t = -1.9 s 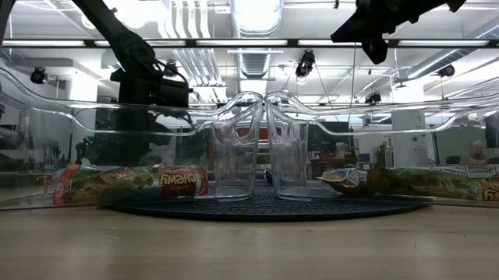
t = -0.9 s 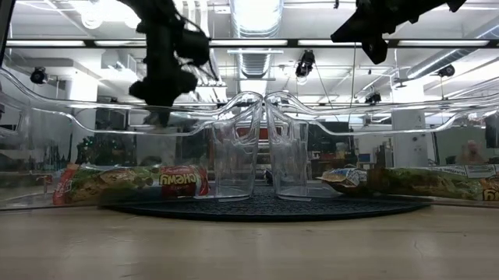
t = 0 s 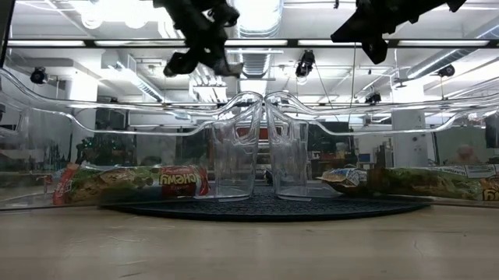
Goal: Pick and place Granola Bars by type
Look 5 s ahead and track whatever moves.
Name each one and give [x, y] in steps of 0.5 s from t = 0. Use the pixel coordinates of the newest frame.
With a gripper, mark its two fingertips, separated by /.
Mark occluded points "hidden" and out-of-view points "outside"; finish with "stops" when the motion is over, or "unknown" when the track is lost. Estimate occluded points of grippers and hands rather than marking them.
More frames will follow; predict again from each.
blue-wrapped granola bar: [227, 69] [242, 60] [256, 75] [258, 114] [257, 141] [256, 148] [250, 156] [252, 169] [256, 175] stops
robot's left gripper: [224, 74]/[226, 71] [241, 62]/[243, 59] [256, 77]/[259, 74] [259, 116]/[262, 114] [252, 132]/[255, 130] [252, 133]/[255, 132] [243, 145]/[246, 143] [240, 148]/[255, 140] [241, 145]/[258, 135] [244, 133]/[257, 126] [254, 112]/[256, 110]

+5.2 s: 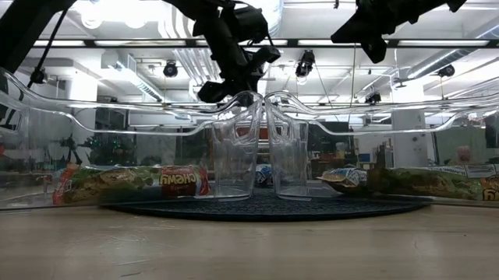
robot's left gripper: [254, 110]/[254, 110] [249, 77]/[249, 77] [239, 46]/[239, 46] [216, 41]/[216, 41] [200, 34]/[200, 34] [199, 38]/[199, 38] [197, 40]/[197, 40] [197, 39]/[197, 39] [194, 34]/[194, 34] stops
robot's right gripper: [331, 41]/[331, 41] [331, 41]/[331, 41] [331, 42]/[331, 42] [331, 44]/[331, 44] [326, 36]/[326, 36] [328, 55]/[328, 55] [330, 83]/[330, 83] [324, 111]/[331, 114] [325, 125]/[341, 129] [324, 149]/[341, 152] [322, 163]/[339, 166]

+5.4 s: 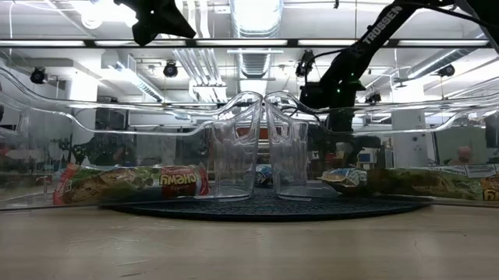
green-wrapped granola bar: hidden hidden hidden hidden hidden hidden hidden hidden [321, 156] [314, 116] [324, 75]
robot's right gripper: [323, 172]/[341, 174] [322, 171]/[340, 174] [321, 171]/[339, 174] [322, 175]/[340, 178] [319, 175]/[336, 179] [321, 179]/[339, 183] [324, 179]/[334, 181] [327, 180]/[331, 181] [318, 162]/[322, 163] [307, 116]/[311, 118] [302, 63]/[304, 66]

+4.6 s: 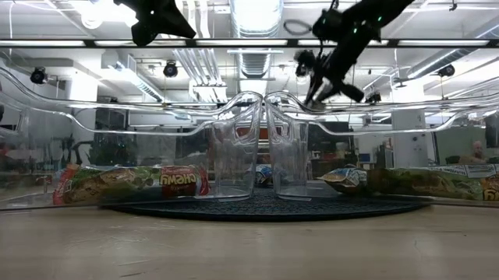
green-wrapped granola bar: [313, 106] [326, 68] [340, 29] [358, 37] [380, 76] [396, 104] [418, 113] [429, 130] [431, 153] [433, 175] [434, 180]
robot's right gripper: [305, 105]/[309, 107] [304, 56]/[306, 59] [320, 24]/[321, 28] [349, 18]/[350, 24] [367, 75]/[368, 80] [380, 107]/[380, 112] [406, 116]/[405, 119] [416, 121]/[415, 124] [431, 119]/[429, 122] [441, 116]/[436, 121] [444, 118]/[436, 126]

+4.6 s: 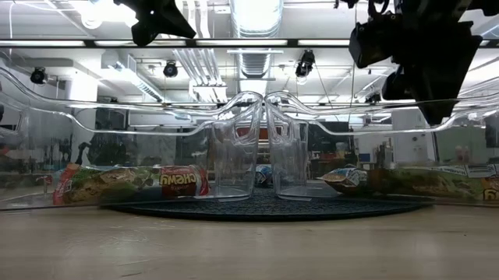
robot's right gripper: [444, 118]/[437, 124] [443, 118]/[436, 126] [430, 111]/[428, 114] [425, 108]/[425, 108] [412, 79]/[412, 79] [387, 39]/[387, 39] [357, 36]/[357, 36] [345, 48]/[345, 48] [340, 60]/[340, 60] [340, 64]/[340, 64] [340, 65]/[340, 65]

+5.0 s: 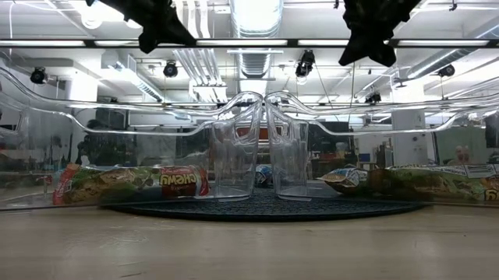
robot's left gripper: [195, 42]/[195, 42] [193, 44]/[193, 44] [201, 51]/[201, 51] [202, 58]/[202, 58] [199, 66]/[204, 61] [192, 86]/[200, 80] [193, 121]/[201, 119] [186, 148]/[194, 149] [182, 155]/[190, 156] [181, 162]/[190, 163] [177, 173]/[186, 173]
robot's right gripper: [340, 65]/[340, 65] [341, 66]/[341, 66] [341, 66]/[341, 66] [342, 67]/[342, 67] [342, 69]/[342, 69] [343, 69]/[343, 69] [343, 71]/[343, 71] [346, 77]/[346, 77] [348, 82]/[348, 82] stops

